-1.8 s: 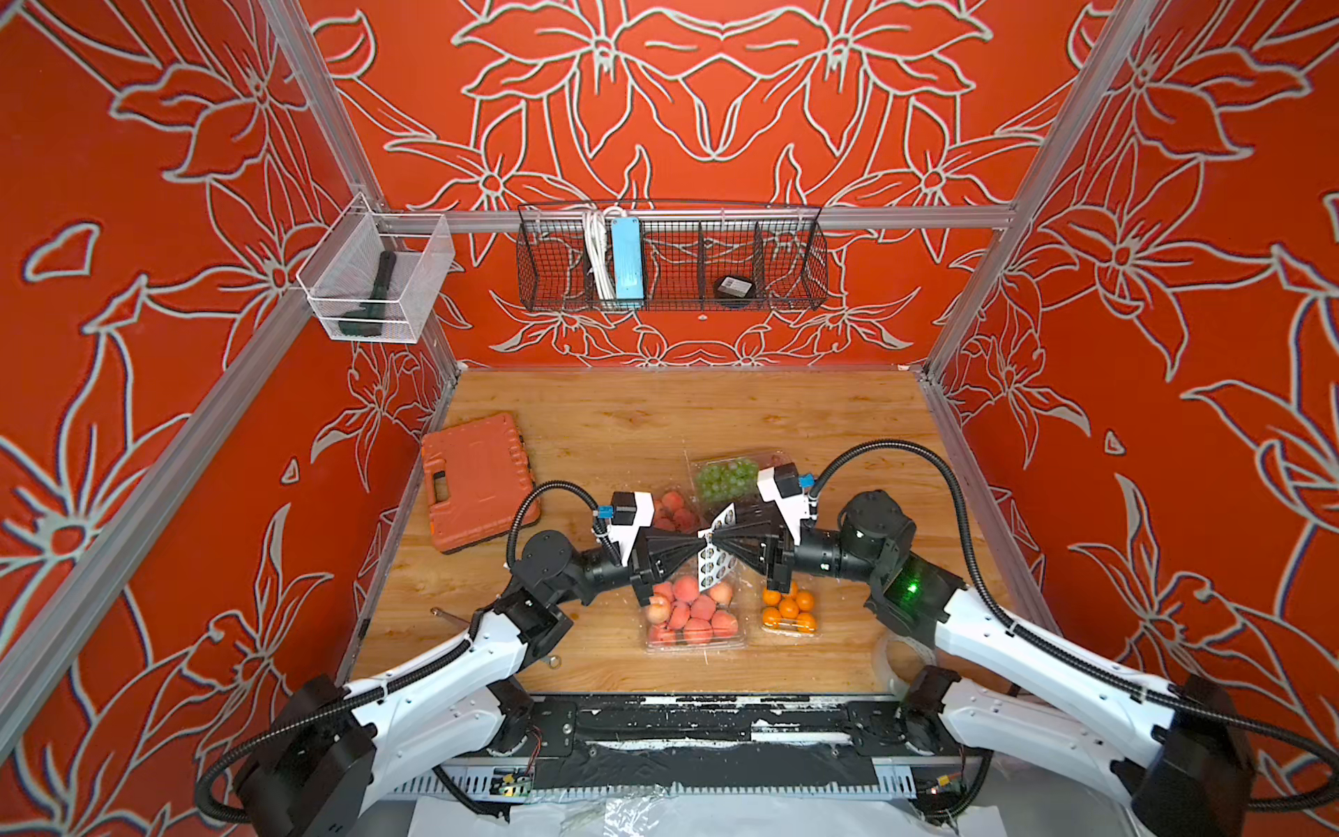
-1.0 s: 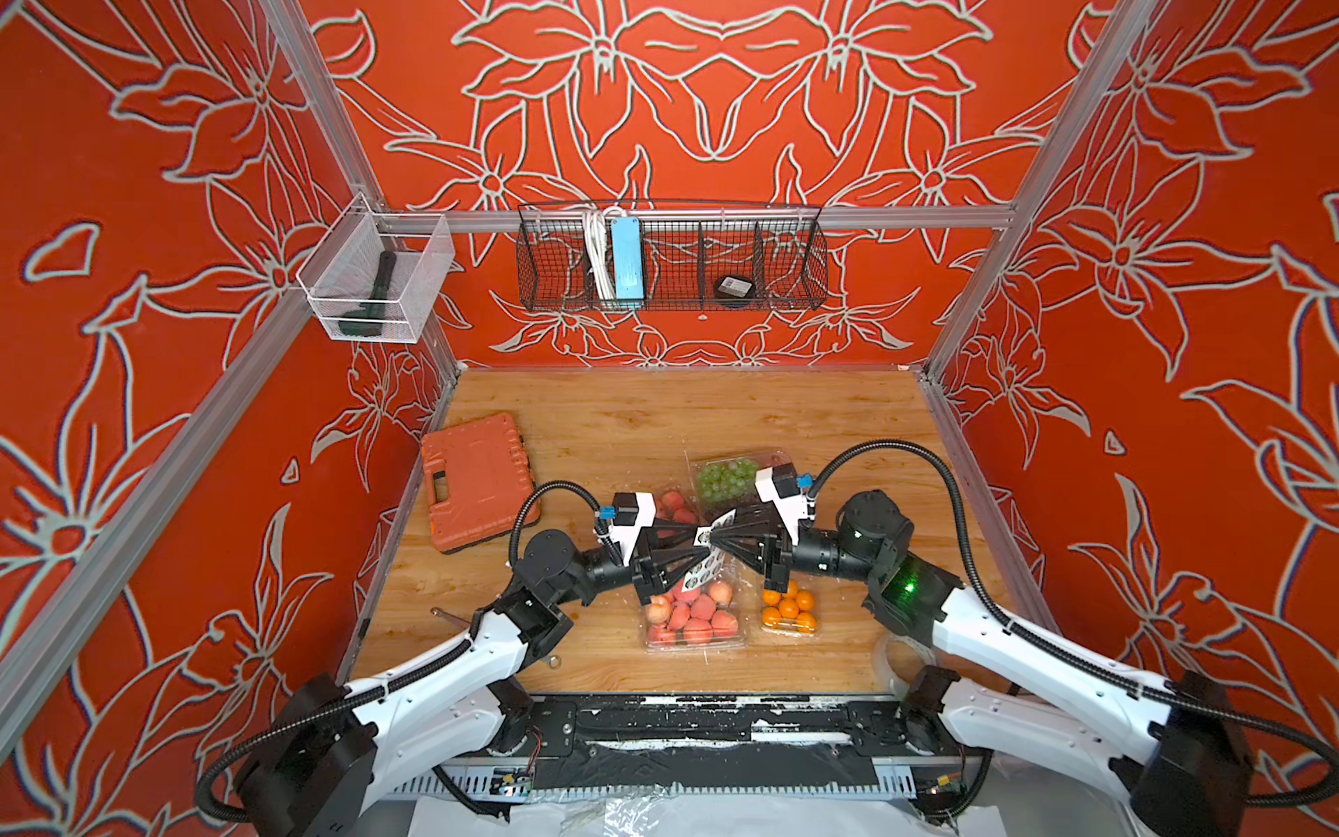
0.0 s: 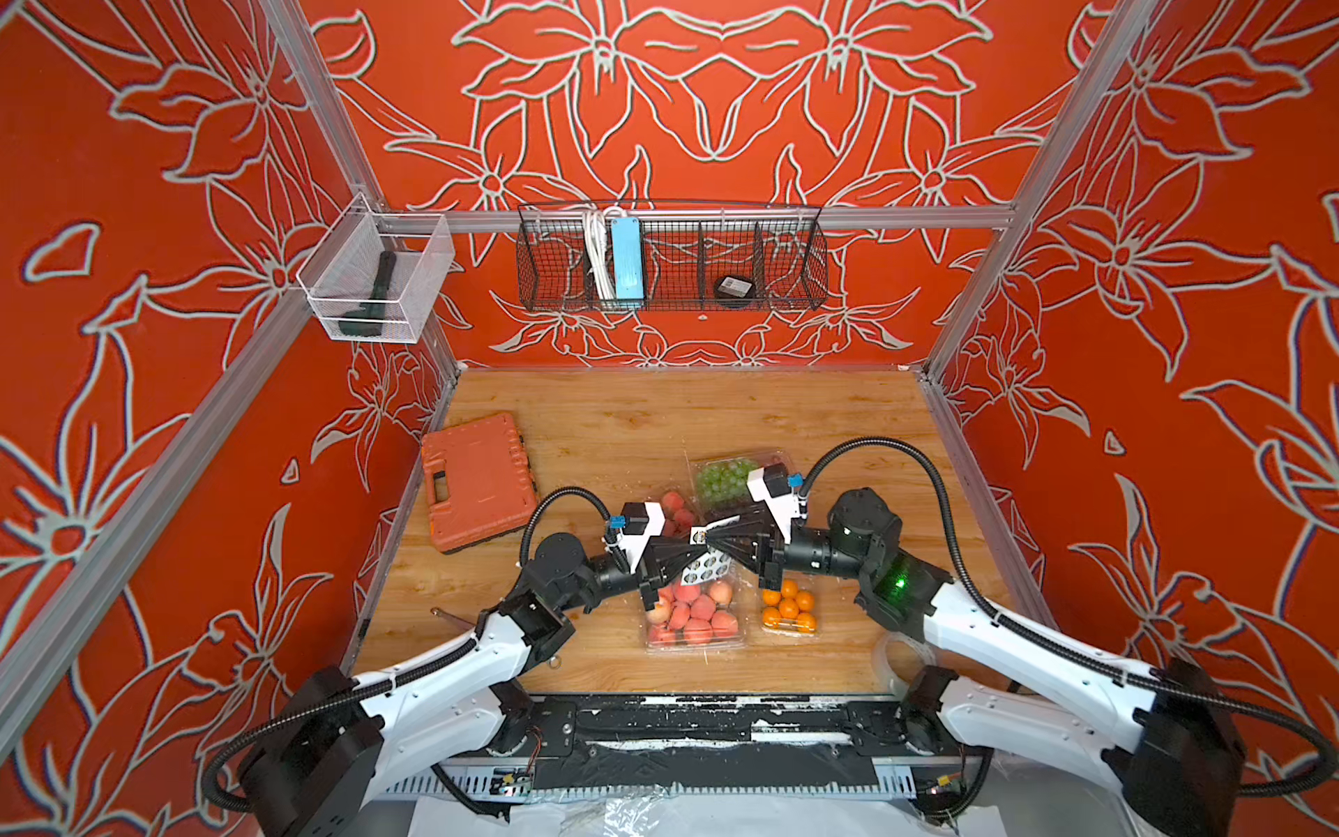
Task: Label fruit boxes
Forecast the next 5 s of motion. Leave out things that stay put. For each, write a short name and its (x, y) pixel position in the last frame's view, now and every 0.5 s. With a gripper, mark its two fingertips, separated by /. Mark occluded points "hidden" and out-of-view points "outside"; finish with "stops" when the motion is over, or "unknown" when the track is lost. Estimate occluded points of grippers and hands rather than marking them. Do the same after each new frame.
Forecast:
white sticker sheet: (709, 550) (711, 549) (710, 547) (709, 546) (709, 546) (709, 544) (711, 546) (719, 558) (728, 570) stops
robot's left gripper: (705, 547)/(705, 548) (707, 544)/(708, 545) (707, 542)/(707, 543) (707, 542)/(707, 543) (707, 543)/(708, 544) (706, 539)/(706, 540) (706, 540)/(706, 540) (717, 567)/(717, 568) (724, 590)/(723, 591) (728, 571)/(728, 573) (728, 567)/(727, 569)
robot's right gripper: (707, 538)/(707, 537) (704, 542)/(704, 542) (716, 530)/(719, 525) (708, 534)/(712, 530) (703, 534)/(704, 532) (703, 533)/(703, 532) (705, 533)/(705, 533) (745, 569)/(749, 546) (739, 583)/(739, 577) (734, 582)/(734, 569) (720, 566)/(720, 561)

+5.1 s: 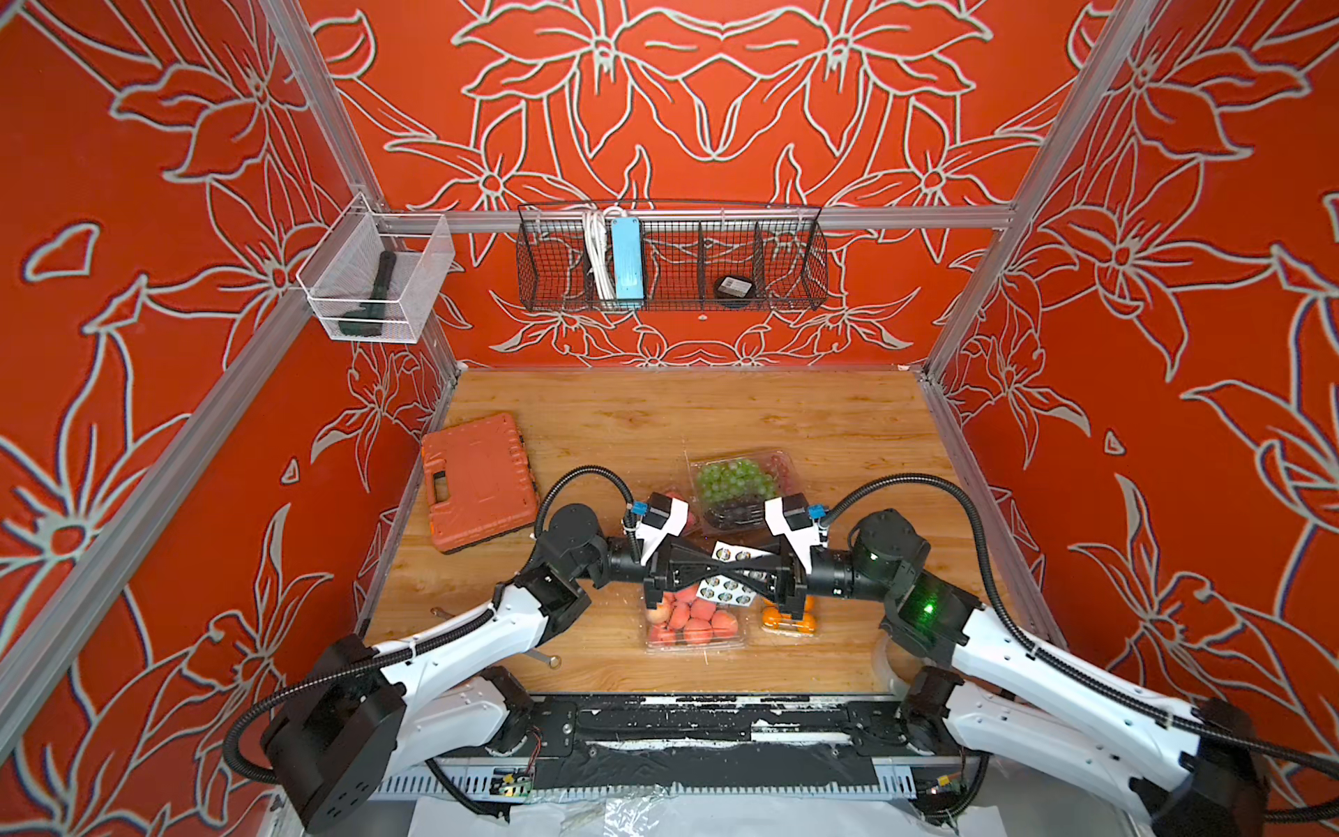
robot's left gripper: (728, 567)/(727, 568) (728, 563)/(728, 564) (724, 557)/(724, 581) (713, 566)/(711, 588) stops

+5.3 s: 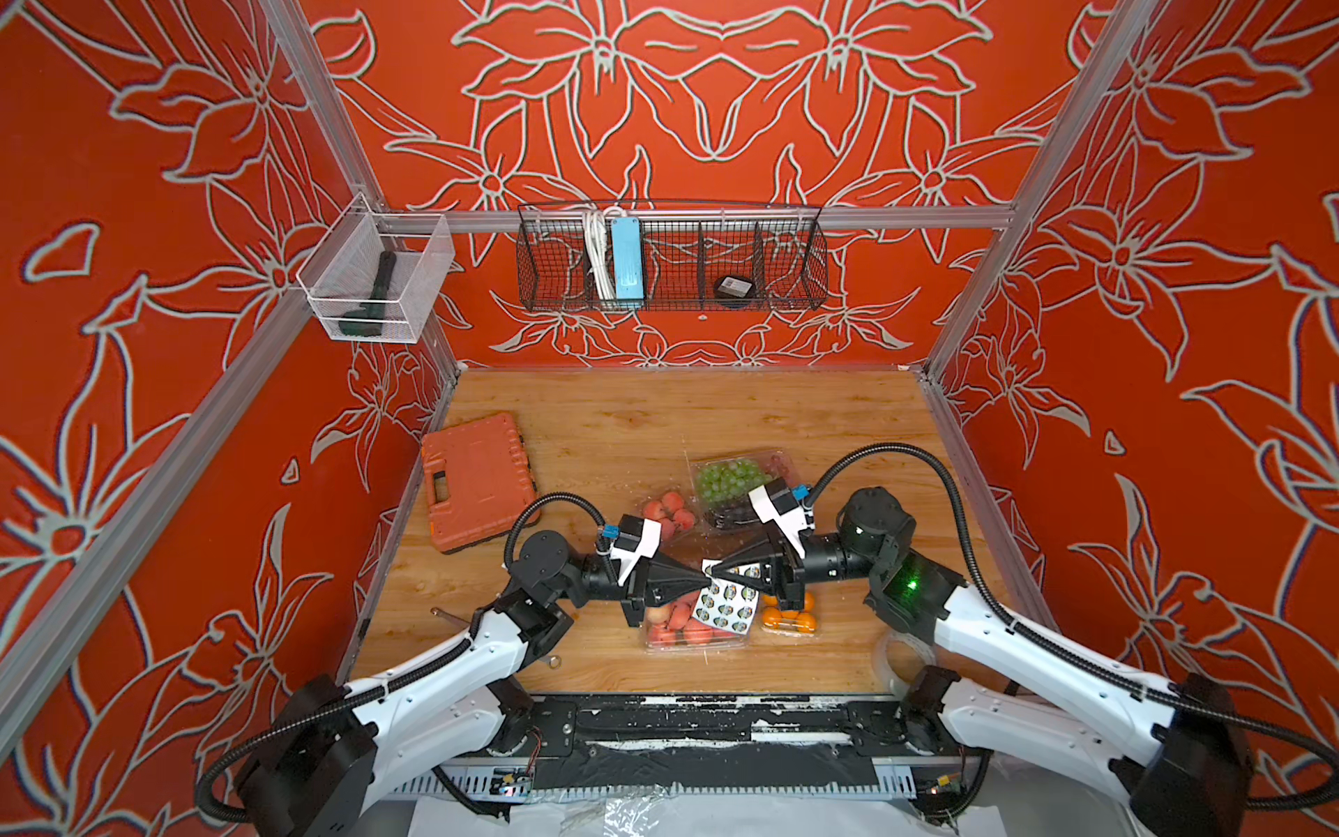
white sticker sheet: (726, 598) (728, 594) (728, 586) (728, 585) (726, 592) (728, 589) (726, 575) (724, 559) (720, 547) stops
robot's left gripper: (709, 579)/(709, 580) (708, 577)/(708, 578) (708, 572)/(708, 573) (707, 572)/(707, 573) (707, 565)/(707, 580) (710, 557)/(710, 603) (716, 586)/(716, 588) (714, 561)/(714, 563) (711, 537)/(712, 537) stops
robot's right gripper: (712, 572)/(712, 572) (713, 573)/(713, 572) (714, 573)/(714, 573) (714, 572)/(714, 571) (710, 568)/(710, 568) (713, 565)/(713, 565) (710, 565)/(710, 565) (732, 539)/(745, 520) (704, 551)/(724, 522) (710, 549)/(721, 528) (697, 547)/(706, 529)

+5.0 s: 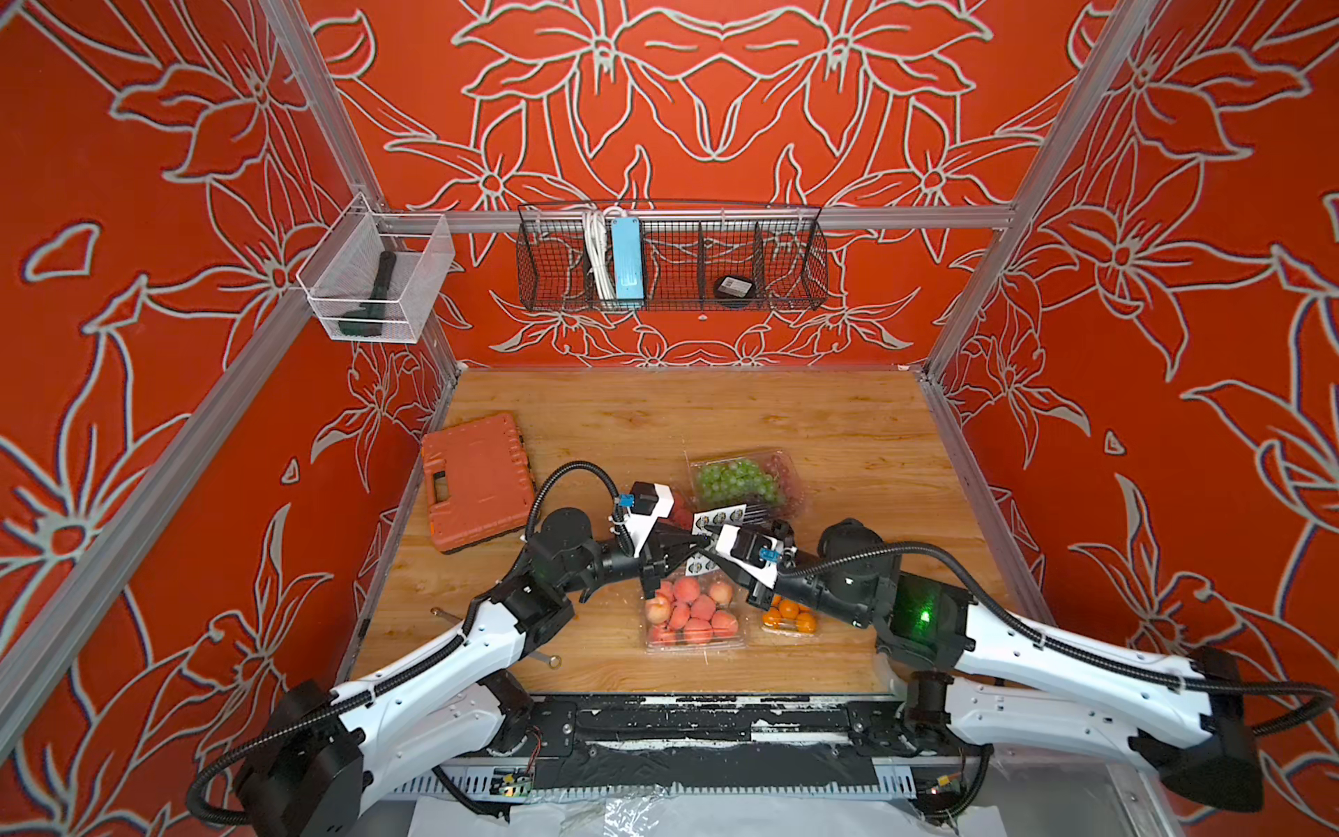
white sticker sheet: (716, 540) (716, 542) (716, 542) (716, 542) (716, 544) (699, 541) (648, 527) (615, 534) (605, 545) stops
robot's left gripper: (708, 540)/(709, 541) (709, 543)/(709, 544) (711, 547)/(711, 548) (711, 547)/(711, 548) (711, 546)/(712, 546) (709, 537)/(709, 538) (662, 518)/(663, 518) (607, 534)/(608, 534) (584, 540)/(602, 536) stops
robot's right gripper: (697, 547)/(706, 529) (692, 542)/(703, 524) (698, 529)/(701, 524) (700, 523)/(700, 522) (711, 518)/(711, 517) (719, 519)/(720, 518) (708, 509)/(709, 508) (663, 509)/(664, 508) (668, 513)/(669, 512) (659, 515)/(659, 515) (650, 521)/(662, 514)

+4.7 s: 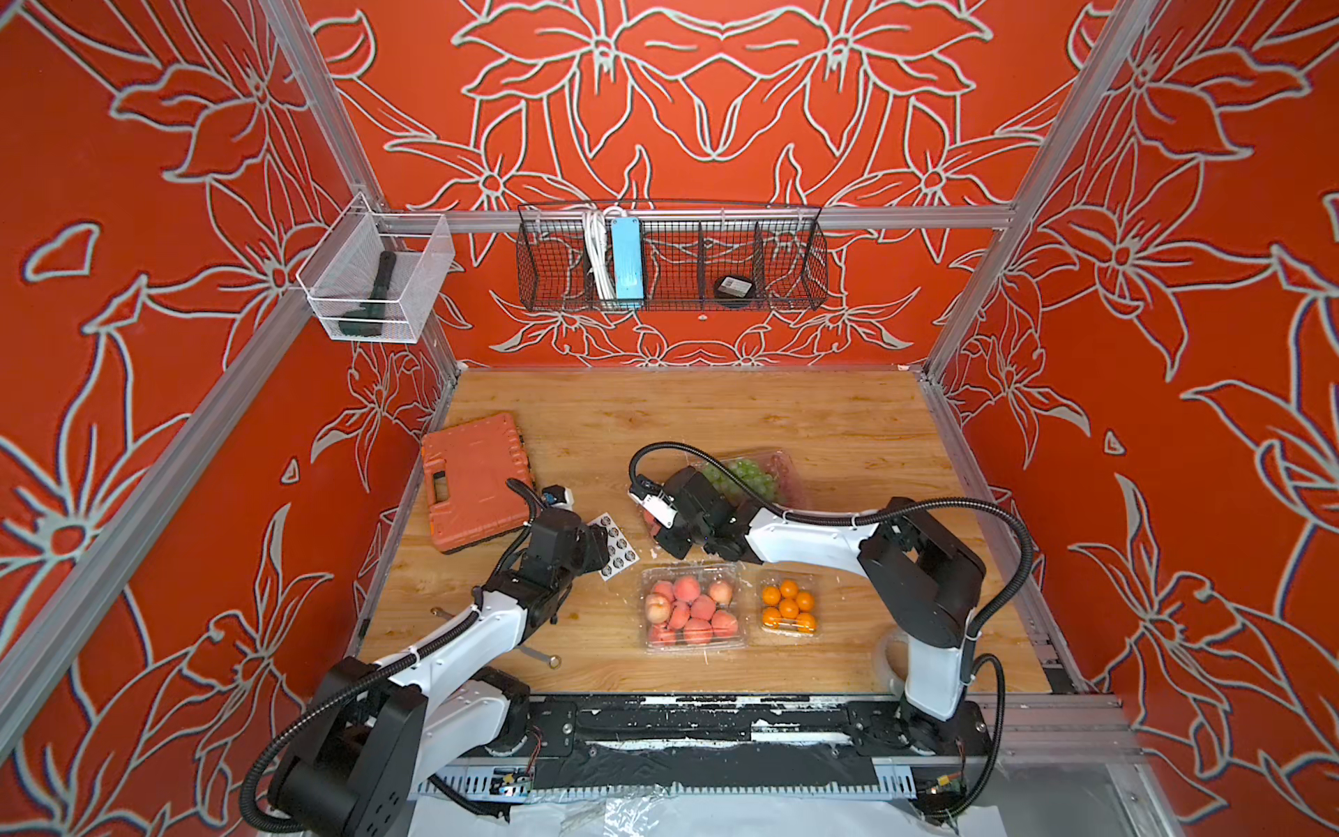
white sticker sheet: (609, 546) (607, 546) (607, 546) (607, 546) (607, 546) hidden (598, 529) (601, 526) (600, 523) (594, 523) (608, 523)
robot's left gripper: (578, 537)/(604, 531) (575, 536)/(611, 529) (580, 538)/(616, 531) (582, 537)/(618, 530) (583, 538)/(623, 531) (587, 548)/(633, 541) (589, 542)/(636, 534) (599, 547)/(635, 539) (609, 534)/(623, 531) (596, 549)/(605, 547) (621, 512)/(629, 513)
robot's right gripper: (656, 520)/(657, 519) (649, 516)/(661, 507) (653, 513)/(654, 513) (653, 517)/(655, 516) (649, 518)/(664, 507) (663, 520)/(700, 493) (685, 543)/(721, 514) (699, 562)/(729, 532) (705, 569)/(732, 536) (697, 569)/(726, 539) (688, 532)/(717, 511)

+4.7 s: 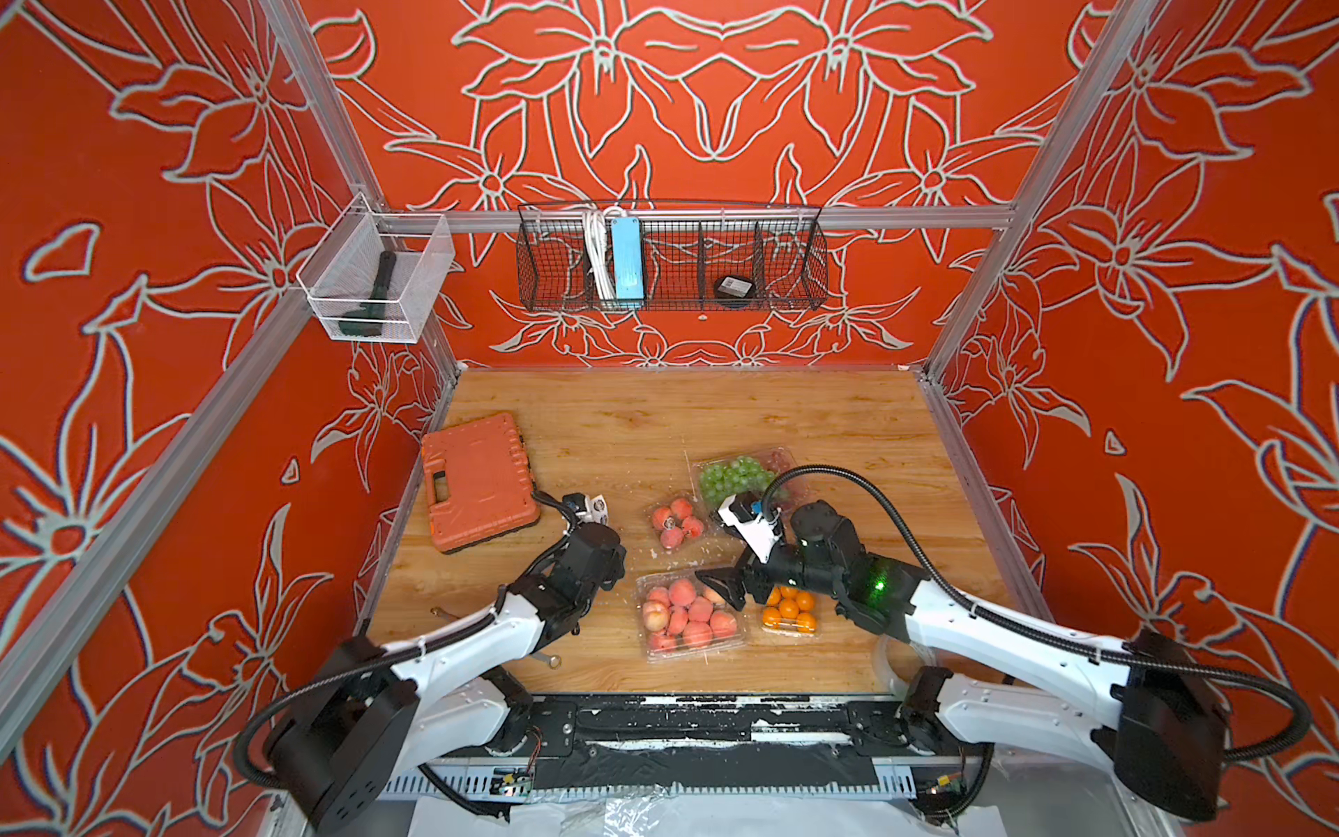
white sticker sheet: (592, 523) (618, 523) (644, 523) (669, 523) (682, 531) (695, 540) (707, 548) stops
robot's left gripper: (598, 539)/(606, 537) (651, 518)/(659, 523) (664, 524)/(672, 531) (665, 523)/(677, 534) (689, 544)/(706, 588) (685, 551)/(691, 570) (681, 547)/(686, 564) (687, 539)/(692, 558) (682, 527)/(691, 558) (683, 550)/(684, 559) (683, 555)/(683, 556)
robot's right gripper: (695, 565)/(725, 538) (680, 521)/(703, 502) (667, 517)/(680, 506) (668, 513)/(668, 513) (717, 530)/(717, 530) (724, 540)/(724, 539) stops

